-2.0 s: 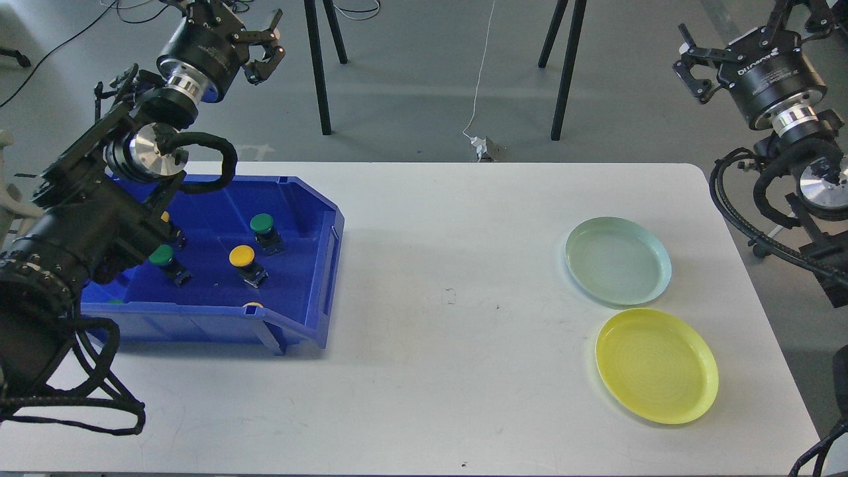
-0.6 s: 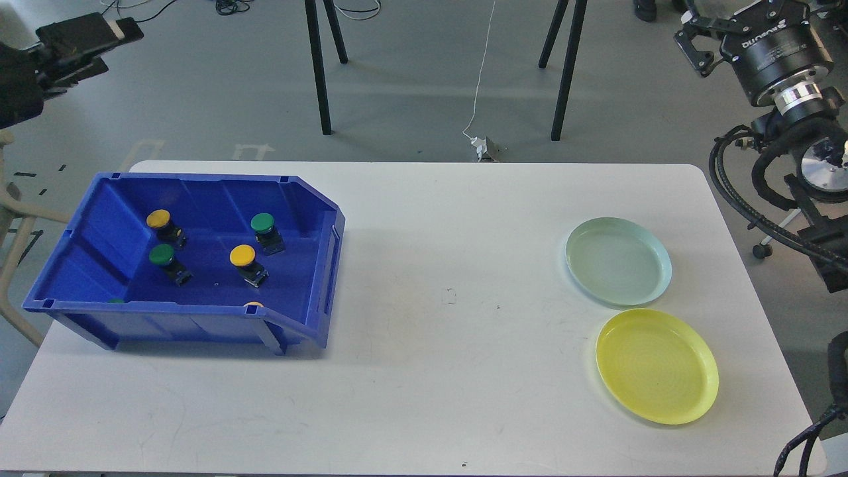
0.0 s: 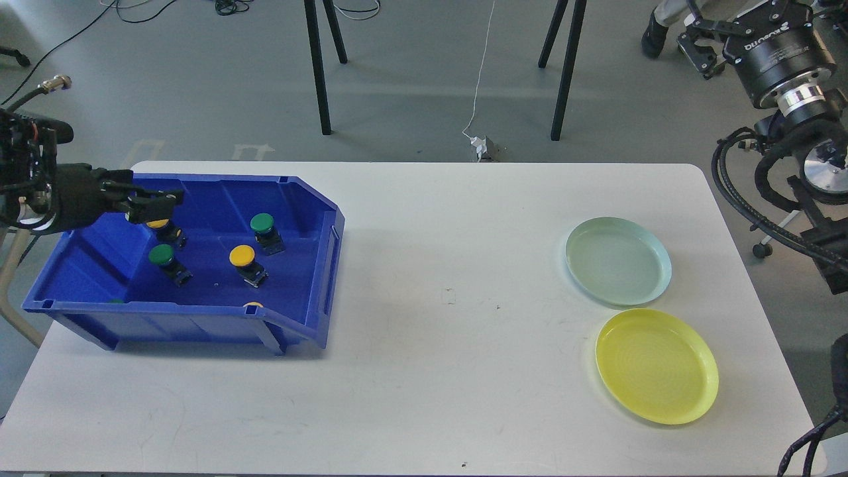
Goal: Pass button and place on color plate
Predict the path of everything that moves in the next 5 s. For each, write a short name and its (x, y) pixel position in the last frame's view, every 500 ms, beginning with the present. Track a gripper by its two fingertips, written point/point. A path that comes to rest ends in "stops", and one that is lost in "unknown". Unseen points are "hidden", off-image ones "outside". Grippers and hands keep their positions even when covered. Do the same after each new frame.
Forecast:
green push button: (170, 265) (170, 265) (170, 265) (170, 265) (162, 255) (144, 231) (126, 172) (332, 14) (496, 66) (508, 78) (510, 82)
robot's left gripper: (171, 197)/(124, 183) (175, 245)/(134, 233) (170, 254)/(129, 244) (177, 265)/(139, 255) (177, 261)/(159, 256) (176, 253)/(161, 248) (113, 163)/(94, 155) outside (489, 63)/(475, 65) (498, 76)/(484, 78) (499, 78)/(485, 80)
robot's right gripper: outside outside outside outside outside outside outside outside (615, 6)/(570, 70) (545, 53)/(519, 106) (528, 63)/(512, 95)

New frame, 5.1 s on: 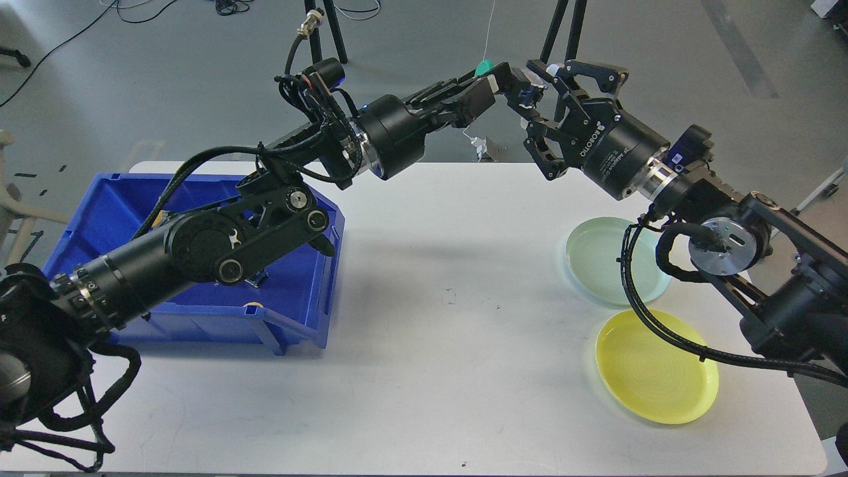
green push button: (510, 82) (515, 83) (550, 108) (618, 209) (619, 255) (617, 261) (624, 240) stops
robot's left gripper: (499, 78)/(486, 80) (504, 80)/(475, 84) (501, 47)/(465, 61) outside/(421, 38) outside/(422, 38) outside/(430, 37) (441, 2)/(422, 42) (392, 28)/(370, 59) (285, 204)/(248, 177) (255, 244)/(220, 220) (259, 263)/(230, 241)
robot's right gripper: (524, 67)/(512, 90) (519, 73)/(515, 82) (568, 83)/(562, 93) (648, 221)/(646, 229) (630, 249)/(629, 259) (629, 248)/(627, 271) (644, 227)/(637, 270) (803, 52)/(746, 108) (808, 23)/(740, 80) (820, 21)/(751, 79) (806, 27)/(740, 84)

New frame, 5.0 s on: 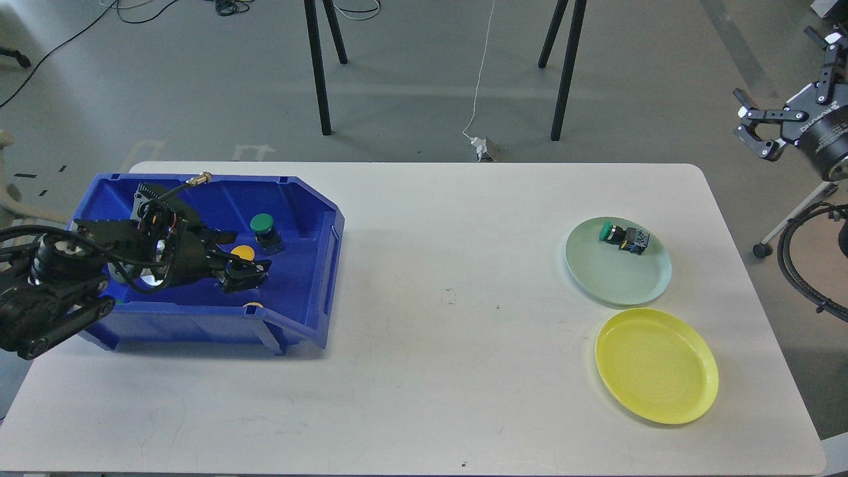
yellow push button: (248, 266) (248, 266) (236, 251) (299, 137) (430, 111) (463, 130) (468, 133) (466, 131) (465, 129) (467, 132) (565, 164)
robot's left gripper: (260, 263)/(229, 240) (252, 263)/(238, 253) (239, 251)/(226, 241) (261, 128)/(247, 118) (421, 103)/(409, 96) (462, 129)/(450, 123) (462, 130)/(449, 124) (461, 128)/(449, 122) (464, 129)/(447, 121) (469, 133)/(438, 117) (416, 19)/(387, 41)
robot's right gripper: (806, 27)/(740, 83) (806, 29)/(741, 86) (807, 27)/(742, 85) (791, 30)/(728, 88) (633, 85)/(587, 141) (521, 116)/(489, 167) (487, 116)/(465, 154) (485, 124)/(475, 142) (480, 125)/(476, 132) (482, 126)/(478, 133) (592, 160)/(588, 168)

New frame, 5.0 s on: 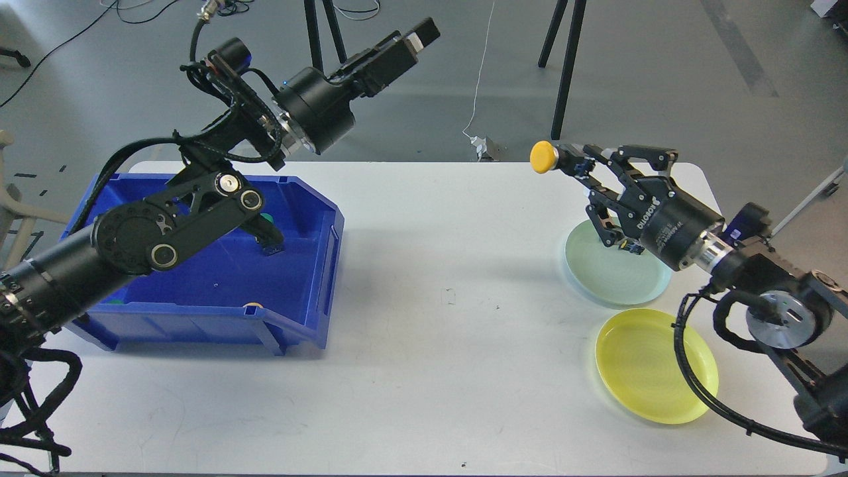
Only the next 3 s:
yellow push button: (562, 159) (654, 321) (662, 349) (660, 330) stops
robot's left gripper: (420, 25)/(391, 44) outside/(329, 21) outside/(331, 11) outside/(331, 11) outside/(330, 9) outside outside/(251, 10)
robot's right gripper: (587, 157)/(583, 164) (672, 306)/(671, 313) (681, 339)/(680, 352) (679, 326)/(674, 359) (757, 207)/(727, 259) (802, 4)/(736, 66) outside/(737, 1)

